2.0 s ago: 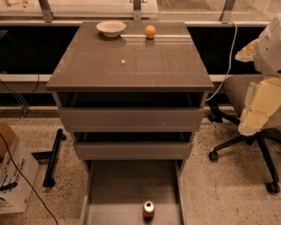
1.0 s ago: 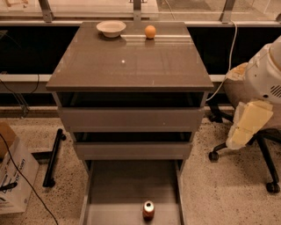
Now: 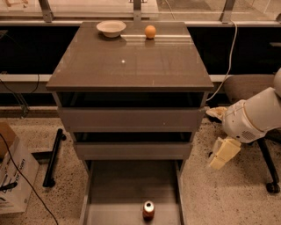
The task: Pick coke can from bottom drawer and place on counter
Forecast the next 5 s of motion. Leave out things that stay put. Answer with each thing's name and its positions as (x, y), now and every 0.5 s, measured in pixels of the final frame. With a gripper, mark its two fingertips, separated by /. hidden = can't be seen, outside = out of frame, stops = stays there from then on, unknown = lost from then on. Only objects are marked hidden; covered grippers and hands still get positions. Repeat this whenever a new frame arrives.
robot gripper with yellow fingers: (211, 167)/(207, 112) (204, 172)/(202, 119) (198, 178)/(198, 126) (191, 187)/(190, 140) (186, 195)/(184, 152) (178, 199)/(178, 159) (170, 204)/(171, 165) (164, 209)/(165, 173) (160, 215)/(164, 181) (157, 220)/(162, 188) (152, 223)/(160, 194)

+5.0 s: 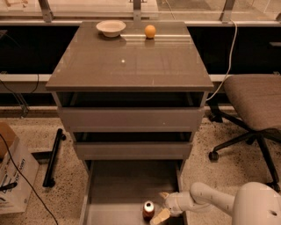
red coke can: (149, 210) (149, 210) (149, 210) (152, 206) (156, 202) (162, 191) (173, 167) (178, 143) (183, 119) (186, 102) (184, 99)
robot gripper with yellow fingers: (152, 223)/(160, 194) (148, 222)/(155, 195) (144, 220)/(148, 196) (146, 212)/(150, 193) (149, 204)/(152, 189) (155, 191)/(156, 179) (166, 168)/(165, 156) (169, 145)/(168, 130) (173, 121)/(171, 105) (175, 105)/(173, 88) (173, 102)/(172, 85)

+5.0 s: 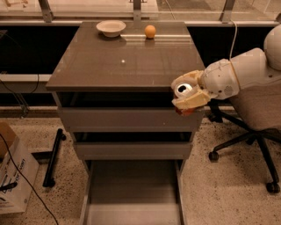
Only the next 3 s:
red coke can: (184, 99) (183, 85) (182, 70) (180, 57) (179, 55) (178, 56) (177, 58)
robot gripper with yellow fingers: (173, 102)/(172, 85) (173, 84)/(175, 68) (173, 67)/(178, 53) (170, 52)/(177, 40) (168, 49)/(175, 37) (167, 50)/(175, 38) (165, 52)/(176, 38)

